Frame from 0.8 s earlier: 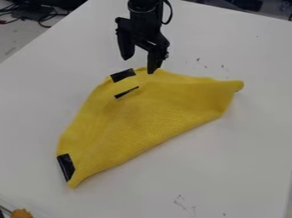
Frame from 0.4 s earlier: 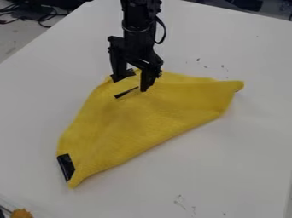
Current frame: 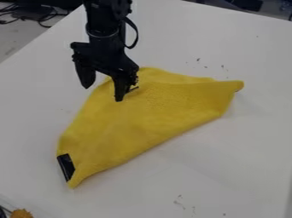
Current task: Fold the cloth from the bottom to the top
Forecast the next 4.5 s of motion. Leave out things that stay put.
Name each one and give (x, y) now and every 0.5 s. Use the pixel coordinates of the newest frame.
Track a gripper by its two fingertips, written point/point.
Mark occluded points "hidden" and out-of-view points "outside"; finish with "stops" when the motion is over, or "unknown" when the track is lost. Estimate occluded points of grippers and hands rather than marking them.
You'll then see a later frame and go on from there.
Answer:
yellow cloth with black tape: (137, 116) (137, 116) (137, 116) (137, 116) (141, 114) (138, 115) (148, 108) (157, 104) stops
black robot gripper: (87, 88)/(119, 101) (49, 135)/(86, 144) (38, 160)/(76, 167) (44, 162)/(79, 169) (58, 159)/(78, 163) (60, 151)/(68, 154) (89, 111)/(95, 114) (133, 85)/(138, 87) (142, 81)/(159, 89) (141, 81)/(169, 93)

